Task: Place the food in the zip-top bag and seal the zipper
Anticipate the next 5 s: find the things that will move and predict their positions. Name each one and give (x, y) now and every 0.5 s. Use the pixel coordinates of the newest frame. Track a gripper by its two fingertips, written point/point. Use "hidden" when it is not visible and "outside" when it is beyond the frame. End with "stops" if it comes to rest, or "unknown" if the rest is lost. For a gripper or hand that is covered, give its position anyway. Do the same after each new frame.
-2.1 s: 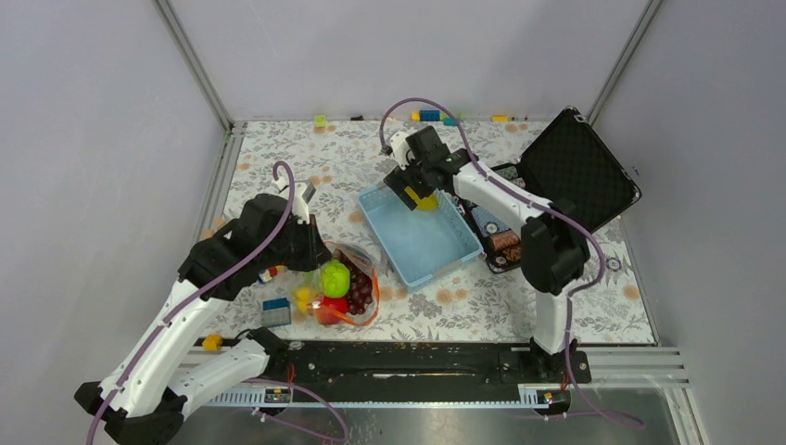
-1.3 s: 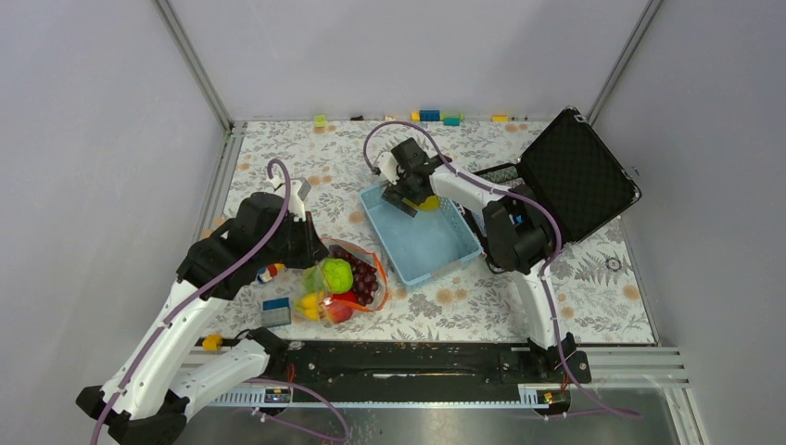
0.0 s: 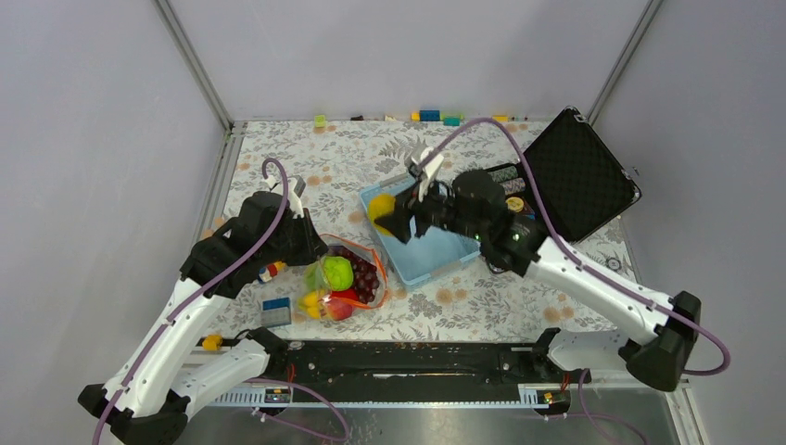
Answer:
yellow bell pepper: (383, 214) (364, 266) (360, 266) hidden (371, 271) (372, 279) (369, 277) (366, 274) stops
clear zip-top bag with orange zipper: (343, 279) (343, 279) (341, 279) (336, 279) (337, 280) (340, 283) (338, 284) (336, 285) (331, 286) stops
red apple: (339, 307) (340, 307) (345, 302) (352, 295) (350, 296) (345, 305) stops
yellow bananas: (313, 304) (314, 304) (319, 305) (325, 311) (322, 311) (317, 311) (314, 311) (313, 313) (315, 317) stops
right gripper: (376, 221)/(395, 199) (356, 273)/(371, 249) (353, 272)/(362, 247) (360, 273)/(354, 247) (367, 287)/(353, 253) (392, 290)/(387, 248) (388, 295)/(383, 256) (385, 293)/(381, 256) (380, 283)/(379, 247) (379, 271)/(382, 252) (372, 267)/(375, 259)

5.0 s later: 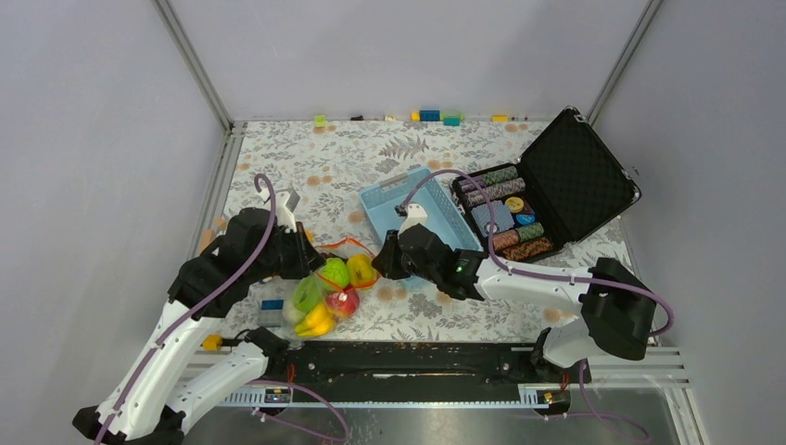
yellow bell pepper: (361, 270) (365, 270) (365, 267) (365, 257) (365, 249) (368, 247) (370, 244) (373, 246) (374, 244) (371, 234) (378, 235)
clear zip-top bag with orange zipper: (329, 289) (335, 286) (347, 274) (352, 264) (354, 258) (357, 260) (360, 261) (361, 263) (359, 261) (359, 250) (366, 247)
red apple: (343, 301) (346, 301) (354, 299) (359, 290) (363, 283) (361, 282) (359, 282) (356, 284) (352, 279) (350, 267) (355, 268)
yellow bananas: (316, 321) (320, 321) (339, 314) (350, 308) (356, 305) (357, 304) (357, 303) (353, 305) (350, 300) (349, 287) (353, 285)
bumpy green fruit: (333, 274) (336, 273) (340, 270) (341, 265) (342, 261) (345, 257) (347, 254) (349, 249) (352, 241) (356, 230) (360, 228)
left gripper: (322, 264)/(325, 261) (323, 264)/(327, 261) (332, 259)/(335, 254) (329, 270)/(340, 257) (325, 285)/(344, 266) (331, 287)/(344, 273) (336, 290)/(344, 280) (337, 293)/(342, 284) (334, 290)/(339, 280) (332, 283)/(337, 271) (340, 282)/(345, 271)
right gripper: (372, 267)/(375, 259) (379, 266)/(381, 261) (377, 257)/(378, 252) (380, 247)/(381, 241) (385, 241)/(384, 232) (388, 244)/(382, 225) (390, 248)/(379, 218) (384, 244)/(364, 209) (375, 228)/(355, 203) (384, 208)/(373, 194) (400, 209)/(383, 189)

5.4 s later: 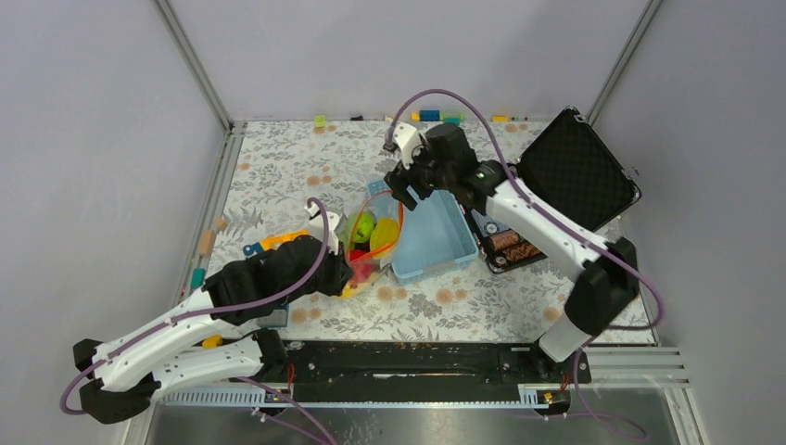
yellow bell pepper: (383, 236) (364, 238) (366, 242) (362, 236) (356, 229) (379, 234) (381, 234) (384, 234) stops
clear zip-top bag with orange zipper: (371, 245) (358, 268) (355, 275) (350, 267) (345, 257) (352, 243) (360, 245) (358, 249) stops
red apple: (359, 269) (355, 273) (355, 277) (346, 268) (335, 256) (343, 237) (351, 236) (352, 240) (352, 243) stops
yellow bananas: (355, 284) (361, 303) (354, 312) (347, 303) (342, 289) (339, 266) (339, 261) (339, 267) stops
bumpy green fruit: (362, 226) (342, 243) (341, 247) (336, 239) (330, 229) hidden hidden hidden (377, 222) stops
left gripper: (346, 282)/(351, 272) (343, 279)/(348, 271) (342, 281)/(347, 275) (333, 286)/(343, 268) (323, 290)/(340, 259) (332, 282)/(343, 247) (346, 264)/(351, 231) (350, 245)/(344, 221) (354, 232)/(341, 216) (357, 229)/(347, 218) (355, 230)/(352, 224)
right gripper: (411, 209)/(391, 186) (386, 253)/(381, 212) (371, 258)/(373, 244) (362, 248)/(365, 242) (353, 237)/(356, 232) (364, 239)/(367, 234) (371, 240)/(374, 235) (377, 241)/(380, 236) stops

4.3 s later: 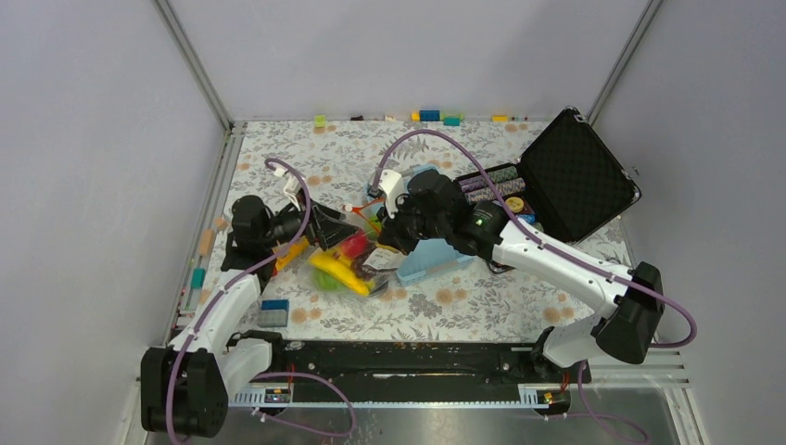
yellow bell pepper: (387, 234) (386, 236) (394, 245) (402, 251) (402, 254) (401, 256) (400, 255) (399, 255) (403, 262) (406, 268) (404, 258)
clear zip-top bag with orange zipper: (356, 252) (356, 252) (361, 256) (366, 258) (368, 259) stops
red apple: (352, 243) (356, 245) (357, 250) (359, 255) stops
bumpy green fruit: (377, 222) (376, 222) hidden hidden hidden (387, 238) (385, 238) (385, 238) (388, 243) (395, 248) (388, 242)
left gripper: (357, 230)/(345, 216) (355, 229)/(352, 222) (354, 236)/(352, 230) (352, 241)/(352, 237) (352, 243)/(352, 239) (352, 245)/(352, 241) (352, 245)/(352, 241) (350, 245)/(349, 240) (352, 250)/(345, 236) (353, 252)/(349, 235) (350, 246)/(347, 242)
right gripper: (381, 242)/(383, 237) (378, 241)/(381, 236) (392, 251)/(376, 235) (396, 256)/(368, 234) (374, 246)/(354, 234) (357, 238)/(343, 234) (355, 237)/(343, 234) (353, 239)/(347, 236) (359, 243)/(354, 241) (357, 243)/(352, 241) (352, 242)/(347, 239)

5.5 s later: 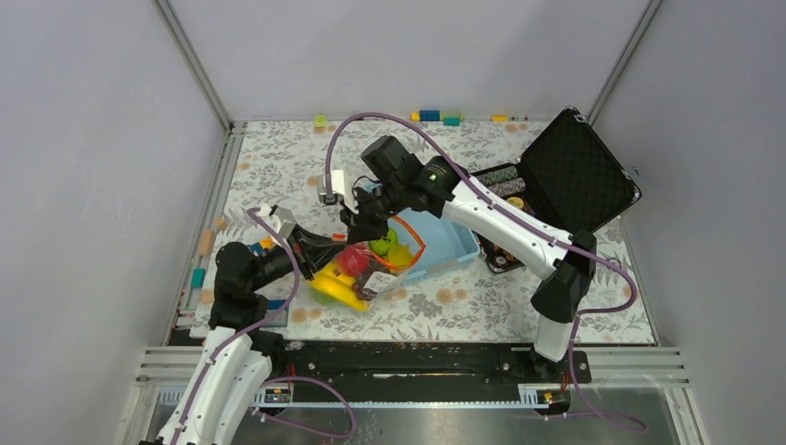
left gripper: (346, 246)/(345, 242) (344, 242)/(343, 238) (341, 238)/(339, 234) (344, 244)/(341, 235) (348, 253)/(343, 236) (352, 261)/(344, 238) (351, 258)/(345, 241) (346, 248)/(345, 245) (346, 247)/(345, 243) (343, 243)/(342, 240) (335, 237)/(334, 233)
right gripper: (354, 243)/(349, 241) (366, 240)/(361, 237) (380, 235)/(375, 233) (378, 238)/(373, 236) (374, 243)/(369, 239) (369, 247)/(364, 243) (367, 247)/(362, 244) (367, 246)/(362, 242) (387, 244)/(382, 240) (414, 245)/(402, 236) (452, 253)/(424, 230)

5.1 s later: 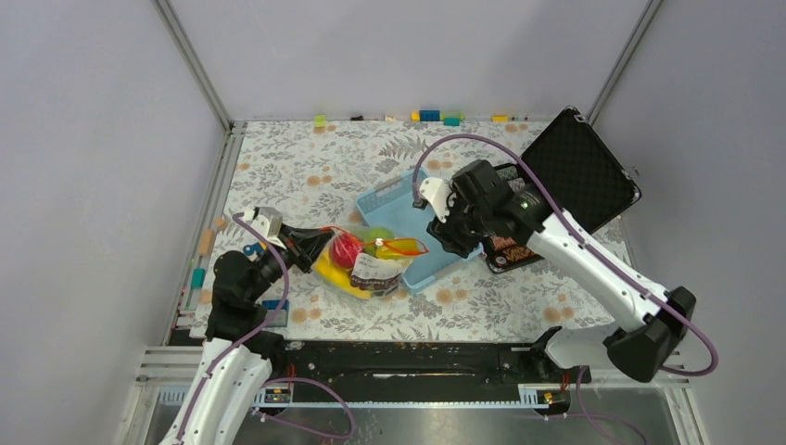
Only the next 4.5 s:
yellow bell pepper: (398, 250) (397, 250) (396, 251) (396, 251) (387, 249) (373, 240) (398, 246) (456, 281) (463, 282) (458, 276)
clear zip-top bag with orange zipper: (367, 261) (366, 261) (366, 261) (365, 261) (360, 261) (357, 255) (387, 260) (458, 293) (474, 300) (476, 295)
red apple: (345, 251) (344, 251) (344, 251) (343, 251) (338, 250) (328, 252) (350, 265) (419, 293) (432, 290) (434, 287)
yellow bananas: (339, 274) (339, 274) (339, 274) (338, 274) (336, 276) (341, 275) (371, 284) (456, 318) (477, 325) (478, 321)
bumpy green fruit: (378, 241) (377, 241) (377, 241) (376, 241) (370, 239) (359, 231) (384, 236) (445, 268) hidden hidden
left gripper: (333, 235)/(332, 231) (333, 235)/(332, 231) (333, 235)/(332, 231) (333, 235)/(332, 231) (331, 235)/(330, 232) (299, 249)/(295, 224) (311, 242)/(298, 214) (367, 252)/(354, 224) (418, 294)/(409, 259) (440, 295)/(434, 270)
right gripper: (463, 256)/(430, 229) (442, 253)/(422, 235) (430, 253)/(417, 241) (429, 257)/(415, 247) (413, 248)/(403, 241) (388, 229)/(382, 223) (412, 232)/(405, 226) (466, 265)/(460, 259) (474, 271)/(469, 266) (468, 265)/(463, 259)

